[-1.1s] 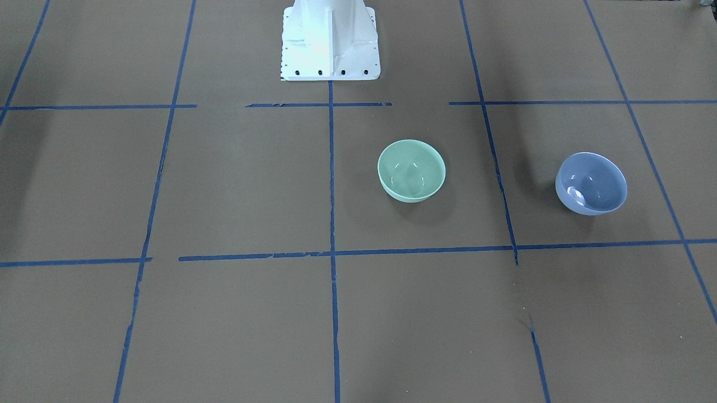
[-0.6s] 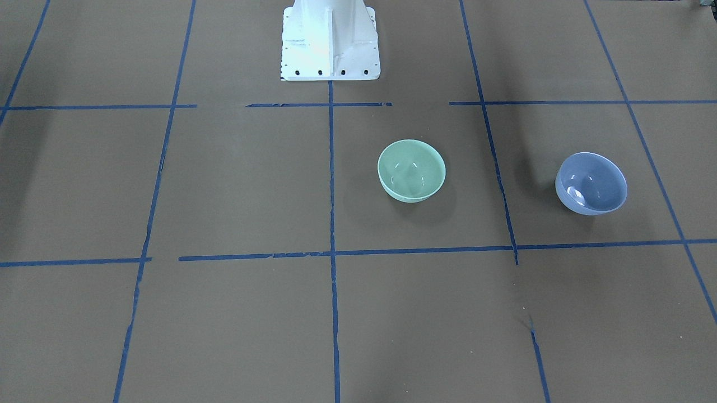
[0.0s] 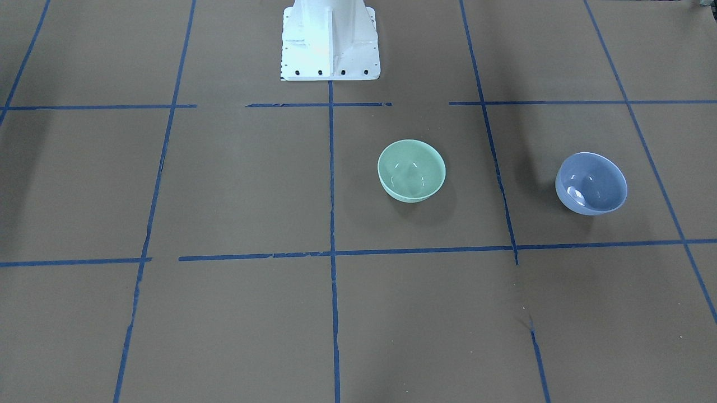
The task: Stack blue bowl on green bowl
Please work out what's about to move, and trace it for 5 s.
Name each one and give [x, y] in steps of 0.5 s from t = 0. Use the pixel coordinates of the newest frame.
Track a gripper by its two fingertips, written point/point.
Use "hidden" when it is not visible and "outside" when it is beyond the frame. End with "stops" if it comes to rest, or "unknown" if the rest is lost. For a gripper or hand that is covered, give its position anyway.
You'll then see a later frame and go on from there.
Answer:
blue bowl: [592, 184] [592, 184] [592, 184] [592, 184] [591, 184] [590, 184] [586, 184] [553, 176] [515, 168] [440, 163] [415, 163]
robot's left gripper: outside outside/[694, 145] [674, 173]/[636, 173] [652, 181]/[617, 182] [628, 184]/[620, 184] [619, 182]/[616, 182] [616, 180]/[614, 180] [602, 168]/[600, 168] [547, 159]/[545, 160] [459, 149]/[457, 150] [444, 149]/[442, 149]

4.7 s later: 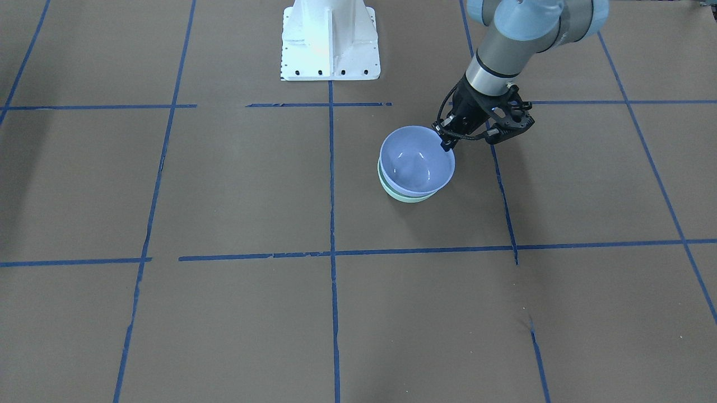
robot's left gripper: [448, 147]/[447, 148] [443, 150]/[442, 150] [443, 149]/[439, 151] [463, 137]/[433, 147] [565, 150]/[525, 152] outside/[670, 136] outside outside stops

